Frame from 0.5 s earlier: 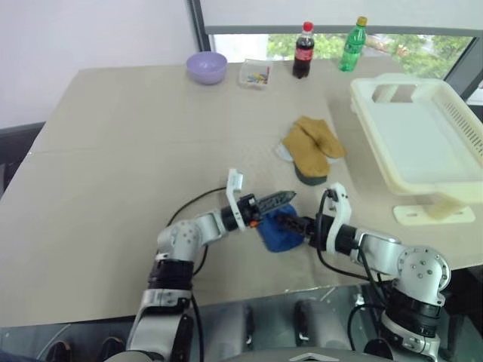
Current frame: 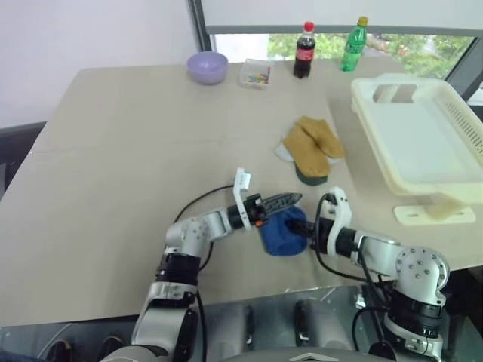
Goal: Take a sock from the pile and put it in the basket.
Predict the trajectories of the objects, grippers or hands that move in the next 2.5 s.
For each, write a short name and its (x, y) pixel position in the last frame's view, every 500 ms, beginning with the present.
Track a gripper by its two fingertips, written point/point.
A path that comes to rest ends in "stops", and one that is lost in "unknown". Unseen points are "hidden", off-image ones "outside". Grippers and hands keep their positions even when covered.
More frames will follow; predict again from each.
blue sock: (283, 230) (294, 226) (317, 186) (358, 169) (396, 159) (426, 151)
left gripper: (298, 195)/(303, 195) (264, 182)/(279, 196) (280, 197)/(291, 231) (293, 182)/(305, 216) (300, 174)/(314, 207) (303, 167)/(318, 200)
right gripper: (285, 222)/(286, 225) (296, 218)/(297, 222) (318, 177)/(319, 181) (362, 160)/(363, 162) (404, 150)/(406, 149) (448, 150)/(449, 149)

